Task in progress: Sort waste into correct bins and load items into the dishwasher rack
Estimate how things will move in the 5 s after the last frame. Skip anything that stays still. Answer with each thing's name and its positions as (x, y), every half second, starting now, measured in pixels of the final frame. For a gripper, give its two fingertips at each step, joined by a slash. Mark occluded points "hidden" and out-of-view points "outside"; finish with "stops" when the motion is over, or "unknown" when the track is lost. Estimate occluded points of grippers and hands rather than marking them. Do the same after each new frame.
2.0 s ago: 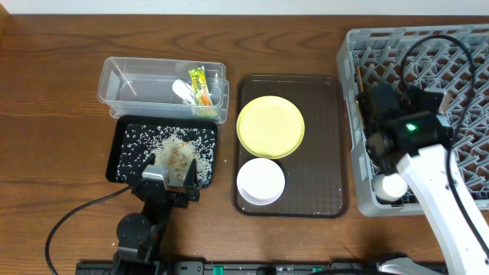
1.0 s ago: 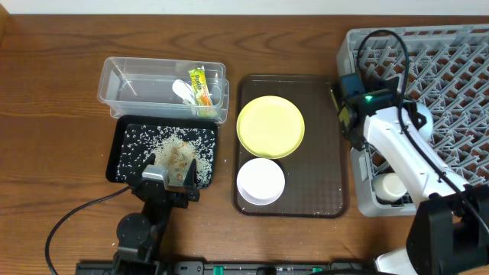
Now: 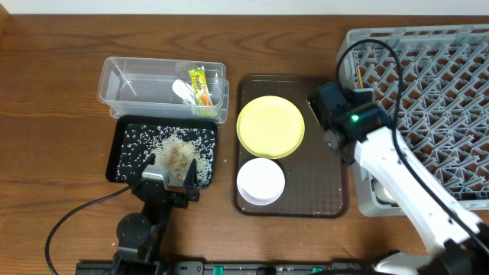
pale pink bowl: (261, 181) (261, 181) (268, 178) (296, 162) (336, 133) (375, 105) (387, 96) (376, 108) stops
yellow plate: (270, 127) (270, 127) (270, 127) (270, 127) (270, 127) (270, 127) (270, 127) (270, 127) (270, 127) (335, 103) (399, 78)
robot's right gripper: (357, 136)/(379, 135) (277, 158)/(297, 154) (283, 181)/(283, 181) (336, 121)/(336, 121) (439, 87)/(439, 87) (421, 83)/(421, 83) (383, 106)/(393, 104) (329, 108)/(356, 107) (285, 145)/(306, 148) (304, 149)/(304, 149) (406, 93)/(406, 93)

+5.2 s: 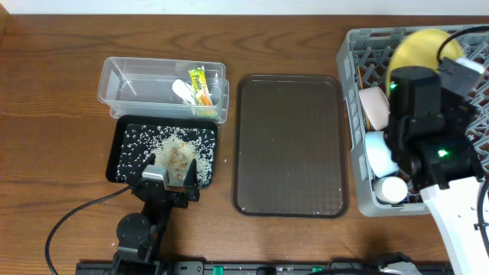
yellow plate: (425, 69) (456, 88) (425, 118) hidden hidden hidden (425, 115) stops
robot's right gripper: (459, 96)/(459, 96) (486, 94)/(486, 94) (449, 91)/(473, 90) (366, 104)/(418, 99) (326, 146)/(365, 126) (353, 165)/(402, 141) (339, 188)/(382, 166) (324, 183)/(361, 162) (322, 174)/(359, 154) stops

